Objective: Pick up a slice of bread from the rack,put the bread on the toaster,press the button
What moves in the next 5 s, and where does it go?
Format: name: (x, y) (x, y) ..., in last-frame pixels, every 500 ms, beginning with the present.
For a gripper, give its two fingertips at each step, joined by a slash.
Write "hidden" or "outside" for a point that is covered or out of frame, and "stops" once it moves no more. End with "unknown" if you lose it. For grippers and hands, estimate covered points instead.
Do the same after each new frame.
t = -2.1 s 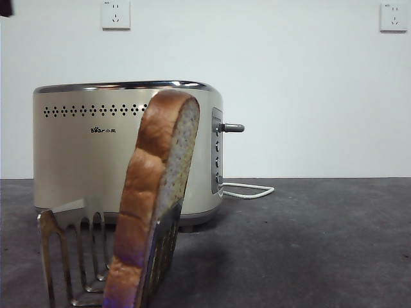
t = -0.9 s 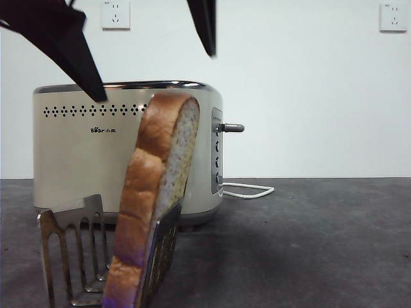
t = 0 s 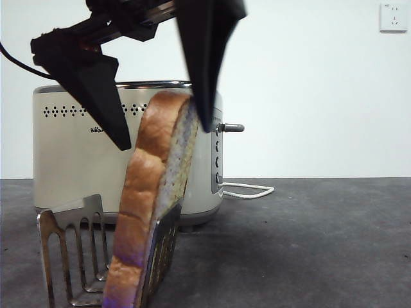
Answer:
slice of bread: (153, 200) (134, 195) (108, 173) (109, 70) (98, 6) (98, 3) (108, 20) (116, 44) (121, 57) (125, 63) (122, 61)
left gripper: (126, 148)/(207, 132) (136, 144)/(160, 141) (113, 121)/(132, 115) (102, 10)/(117, 2) outside outside outside (109, 19)/(108, 16) (119, 42)/(118, 40) (124, 51)/(123, 49) (118, 47)/(117, 45)

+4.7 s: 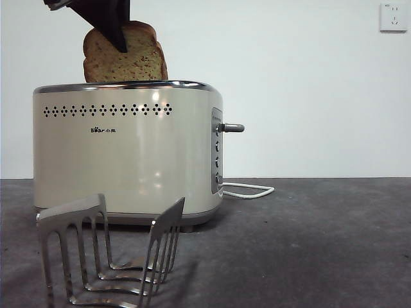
slice of bread: (126, 65) (120, 58) (123, 53) (123, 74) (123, 89) (123, 89) (123, 90) (124, 98) (124, 121) (124, 125) (124, 119)
grey toaster lever: (232, 128) (232, 128) (232, 128) (233, 129) (233, 130) (233, 130) (233, 130) (233, 139) (233, 161) (233, 169) (233, 159)
left gripper: (125, 54)/(124, 52) (114, 43)/(112, 40) (118, 38)/(117, 35) outside outside outside outside outside outside outside outside
right gripper: outside outside outside outside outside (281, 60)/(283, 63) (242, 96)/(244, 99) (233, 131)/(235, 133) (229, 153)/(231, 156) (230, 162)/(232, 164) (235, 152)/(237, 154)

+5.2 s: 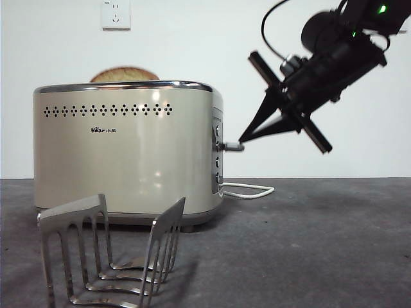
slice of bread: (124, 110) (123, 91) stops
grey toaster lever: (233, 147) (233, 131) stops
right gripper: (239, 140)/(241, 142) (259, 54)/(261, 56) outside outside outside outside outside outside outside outside outside

